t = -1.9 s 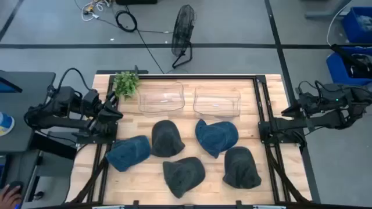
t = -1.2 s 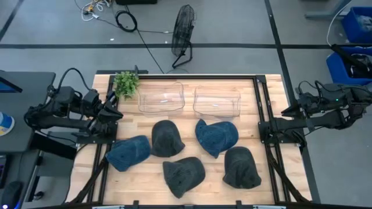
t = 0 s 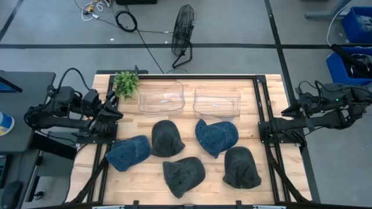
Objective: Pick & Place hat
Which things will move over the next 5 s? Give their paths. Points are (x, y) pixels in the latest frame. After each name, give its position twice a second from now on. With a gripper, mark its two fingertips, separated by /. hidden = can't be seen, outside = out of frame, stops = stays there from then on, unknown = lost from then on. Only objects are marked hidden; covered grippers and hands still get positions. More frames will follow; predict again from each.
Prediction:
robot's left gripper: (124, 116)/(123, 117) (124, 116)/(123, 117) (124, 116)/(123, 117) (124, 116)/(123, 117) (120, 112)/(119, 113) (137, 112)/(136, 113) (156, 117)/(156, 119) (157, 114)/(157, 119) stops
robot's right gripper: (280, 115)/(280, 113) (280, 115)/(280, 113) (280, 115)/(280, 113) (280, 115)/(280, 113) (280, 115)/(280, 113) (280, 115)/(280, 113) (268, 111)/(267, 108) (248, 113)/(248, 111) (227, 126)/(227, 119) (215, 140)/(213, 132) (210, 140)/(208, 133)

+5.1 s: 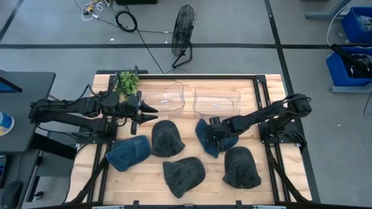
blue cap: (216, 138) (216, 138) (212, 138) (214, 119) (217, 101) (214, 100) (213, 100) (215, 103) (216, 105) stops
robot's right gripper: (210, 141)/(209, 134) (210, 139)/(210, 139) (209, 135)/(209, 134) (219, 102)/(219, 101) (219, 92)/(219, 91) (210, 95)/(210, 95) (208, 95)/(208, 95) (212, 93)/(212, 93) (212, 100)/(212, 100) (213, 100)/(214, 98) (214, 91)/(215, 86)

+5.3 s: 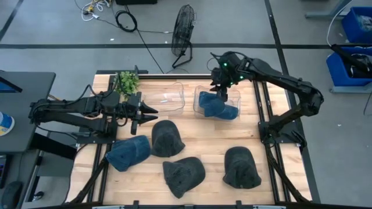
blue cap: (128, 153) (128, 153) (128, 153) (128, 153) (129, 153) (131, 154) (137, 154) (149, 152) (156, 148) (170, 136) (180, 131)
black cap: (167, 139) (167, 139) (167, 139) (167, 139) (167, 139) (167, 139) (170, 139) (179, 137) (184, 135) stops
robot's left gripper: (158, 112)/(158, 117) (156, 115)/(155, 120) (143, 124)/(144, 129) (125, 146)/(127, 150) (120, 148)/(122, 153) (118, 152)/(120, 156) (129, 152)/(130, 154) (143, 149)/(143, 149) (152, 143)/(152, 143) (165, 132)/(165, 132) (172, 128)/(172, 128)
robot's right gripper: (209, 91)/(210, 86) (200, 118)/(198, 112) (207, 123)/(206, 118) (204, 123)/(203, 117) (204, 123)/(203, 117) (204, 123)/(203, 117) (203, 122)/(202, 116) (203, 122)/(202, 116) (203, 122)/(202, 116) (191, 124)/(189, 118) (181, 128)/(180, 122)

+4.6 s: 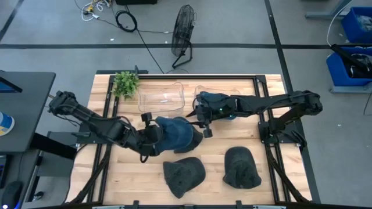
blue cap: (218, 106) (218, 106) (218, 106) (218, 106) (218, 106) (218, 106) (219, 107) (220, 109) (222, 112) stops
blue cap: (173, 134) (180, 130) (181, 129) (182, 125) (191, 111) (201, 100) (212, 100) (216, 108) (218, 112) stops
robot's left gripper: (166, 130)/(166, 131) (173, 127)/(173, 127) (177, 124)/(177, 125) (177, 123)/(177, 126) (176, 120)/(177, 127) (176, 120)/(177, 127) (176, 120)/(177, 127) (175, 120)/(177, 127) (175, 120)/(177, 127) (175, 121)/(176, 128) (173, 115)/(175, 122)
robot's right gripper: (187, 123)/(186, 117) (181, 128)/(180, 122) (181, 128)/(180, 123) (184, 125)/(184, 124) (191, 116)/(191, 115) (209, 97)/(209, 97) (215, 97)/(215, 97) (220, 101)/(221, 101) (221, 106)/(221, 105) (221, 105)/(222, 100) (217, 101)/(218, 93)

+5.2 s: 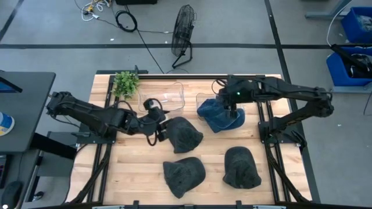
black cap: (184, 135) (184, 135) (184, 135) (184, 135) (183, 133) (186, 132) (183, 135) (173, 105) (161, 103) stops
robot's left gripper: (169, 113)/(172, 119) (161, 108)/(163, 115) (167, 122)/(169, 128) (173, 136)/(175, 142) (176, 139)/(177, 144) (179, 141)/(179, 142) (182, 136)/(182, 136) (167, 104)/(167, 104) (157, 101)/(157, 101) (159, 101)/(159, 101) (159, 100)/(161, 102)
robot's right gripper: (217, 102)/(218, 95) (220, 125)/(219, 117) (220, 151)/(218, 144) (222, 162)/(220, 155) stops

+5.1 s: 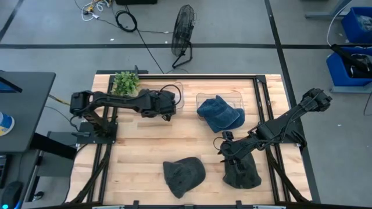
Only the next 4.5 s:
black cap: (184, 176) (184, 176) (184, 176) (184, 176) (184, 176) (184, 176) (184, 176) (185, 176) (186, 153) (178, 119)
robot's left gripper: (159, 100)/(162, 103) (164, 99)/(169, 105) (173, 104)/(177, 111) (179, 140)/(180, 147) (183, 155)/(184, 163) (183, 164)/(183, 172) (179, 166)/(180, 173) (180, 168)/(180, 168) (183, 153)/(183, 154) (168, 114)/(169, 114)

